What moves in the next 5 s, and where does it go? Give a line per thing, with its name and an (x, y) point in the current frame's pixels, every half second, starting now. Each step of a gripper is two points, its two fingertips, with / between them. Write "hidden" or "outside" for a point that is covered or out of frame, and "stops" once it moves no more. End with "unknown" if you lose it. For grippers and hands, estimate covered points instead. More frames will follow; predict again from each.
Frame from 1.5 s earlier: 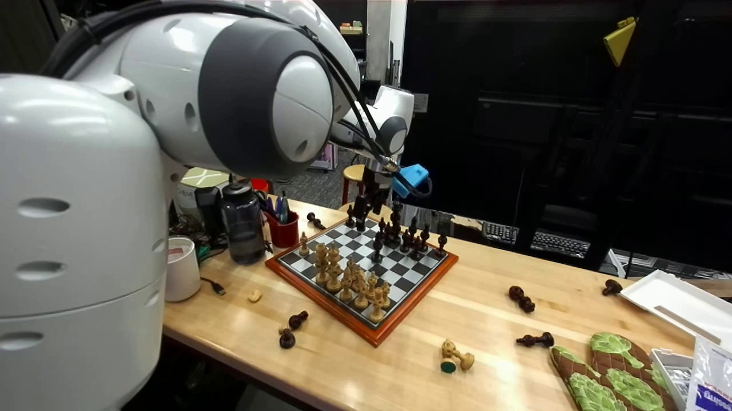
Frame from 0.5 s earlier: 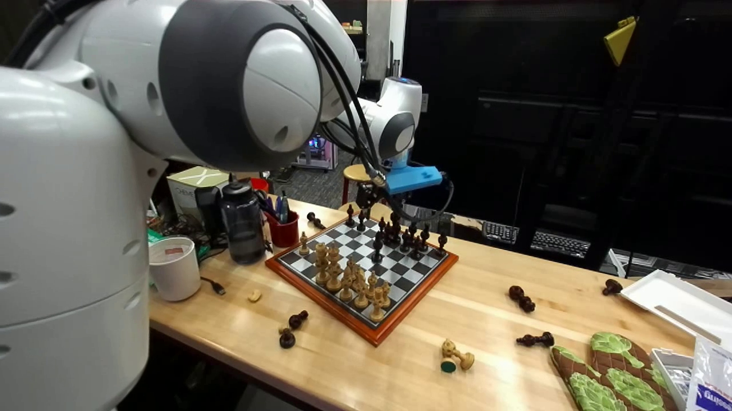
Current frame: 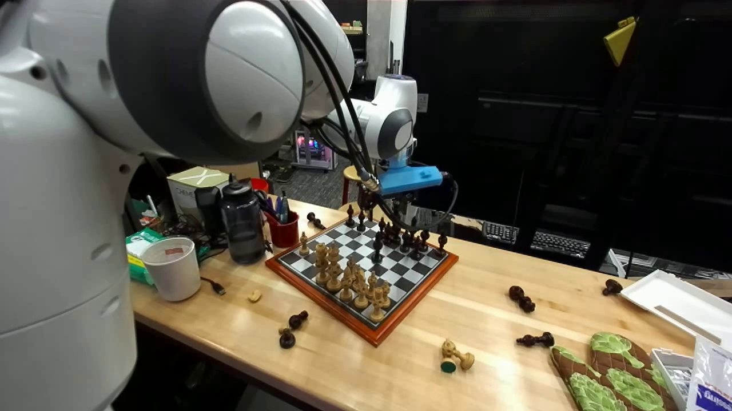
tall dark chess piece: (377, 248) (377, 248) (377, 248) (377, 248) (377, 248) (377, 248) (377, 248) (377, 248) (377, 248) (377, 247) (367, 231)
gripper: (402, 214)/(371, 220) (401, 216)/(370, 221) (397, 225)/(364, 226) (398, 226)/(364, 226) (395, 234)/(363, 229) (398, 235)/(367, 228) (397, 237)/(367, 229) (394, 243)/(367, 235) (386, 246)/(375, 243) (383, 244)/(374, 241) (372, 230)/(364, 228)

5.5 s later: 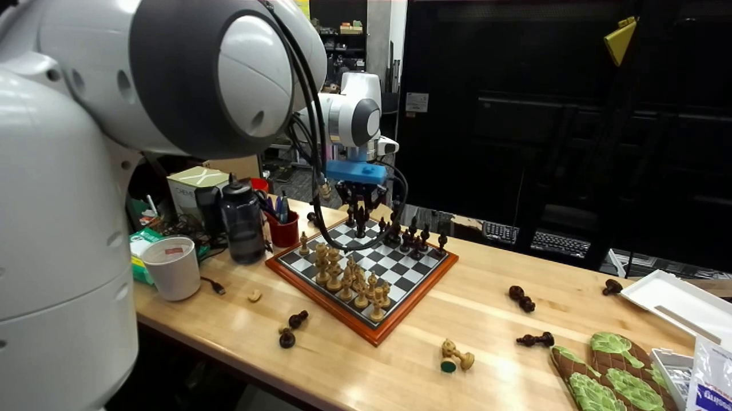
tall dark chess piece: (360, 221) (361, 221) (361, 220) (362, 219) (363, 217) (365, 216) (370, 216) (375, 217) stops
gripper: (366, 221)/(357, 219) (367, 224)/(358, 222) (368, 220)/(359, 219) (366, 217)/(357, 215) (368, 213)/(360, 212) (371, 211)/(363, 210) (375, 210)/(367, 209) (380, 211)/(372, 210) (383, 213)/(375, 212) stops

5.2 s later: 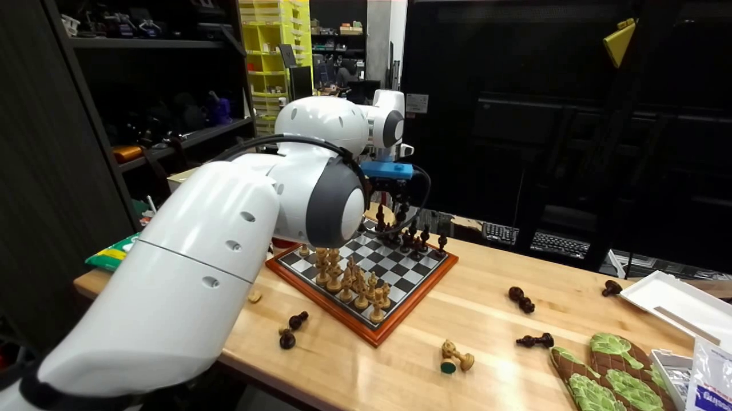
gripper: (392, 211)/(370, 209) (390, 212)/(371, 210) (388, 211)/(373, 210) (387, 209)/(374, 208) (384, 204)/(370, 203) (375, 189)/(364, 188) (371, 175)/(353, 175) (375, 171)/(346, 169) (379, 177)/(349, 175) (381, 186)/(352, 184) (388, 195)/(358, 193)

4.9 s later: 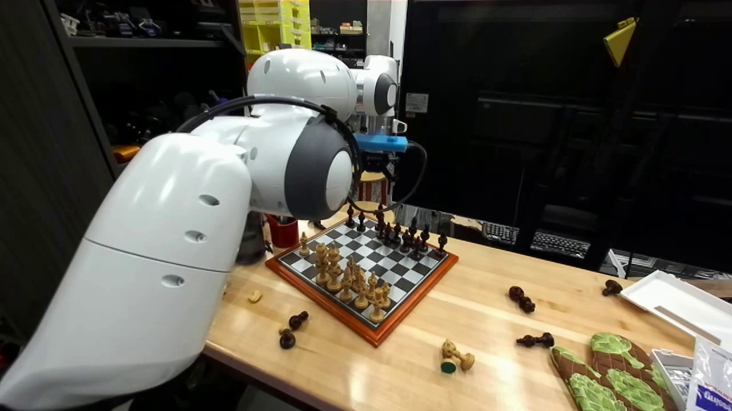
gripper: (387, 194)/(357, 192) (394, 207)/(364, 206) (394, 215)/(366, 217) (394, 218)/(366, 219) (391, 222)/(367, 223) (381, 226)/(373, 226) stops

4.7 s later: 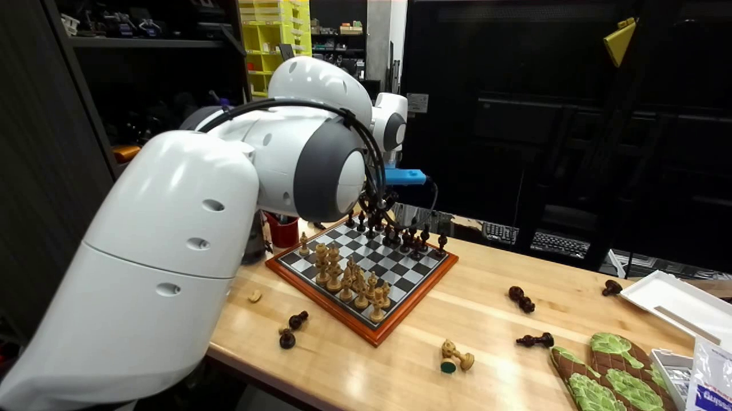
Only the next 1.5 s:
gripper: (375, 224)/(371, 225) (379, 222)/(366, 223) (386, 211)/(359, 212) (387, 194)/(357, 193)

